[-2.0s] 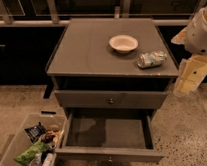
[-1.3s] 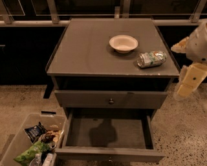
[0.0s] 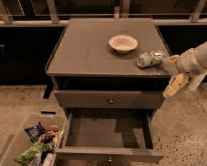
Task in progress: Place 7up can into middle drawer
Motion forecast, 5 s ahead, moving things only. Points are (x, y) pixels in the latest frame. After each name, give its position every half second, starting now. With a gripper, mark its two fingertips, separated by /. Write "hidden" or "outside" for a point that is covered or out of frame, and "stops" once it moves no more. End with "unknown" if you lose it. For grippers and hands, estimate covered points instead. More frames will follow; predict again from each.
robot gripper: (163, 60)/(165, 96) (175, 44)/(173, 81) (174, 29)/(174, 67) (160, 6)/(165, 51) (155, 7)/(164, 51) (151, 10)/(165, 52) (145, 14)/(165, 54) (144, 21)/(165, 58) (144, 28)/(165, 62) (143, 34)/(164, 66) (140, 40)/(163, 69)

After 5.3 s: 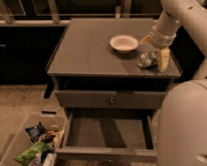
7up can: (152, 59) (150, 58) (149, 57) (151, 57) (154, 57) (161, 71) (159, 98) (149, 111) (146, 117) (145, 124) (140, 140)
robot gripper: (138, 43)/(162, 71) (142, 49)/(156, 68) (143, 52)/(153, 66) (144, 51)/(155, 66) (148, 51)/(158, 66) (154, 64)/(164, 82) (153, 91)/(163, 108) (145, 105)/(154, 121) (142, 110)/(150, 126) (140, 117)/(148, 134) (136, 132)/(142, 150)

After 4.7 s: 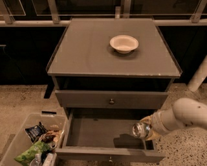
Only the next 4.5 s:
7up can: (144, 130) (139, 139) (136, 137) (129, 130) (129, 133) (130, 139) (130, 140) (128, 140) (126, 141) (125, 141)
robot gripper: (139, 123)/(146, 140) (135, 131)/(141, 149) (134, 129)/(138, 147) (128, 123)/(130, 139) (127, 127)/(128, 142) (128, 133)/(128, 149) (128, 133)/(128, 149) (128, 130)/(128, 150) (129, 128)/(128, 150) (130, 126)/(128, 150)

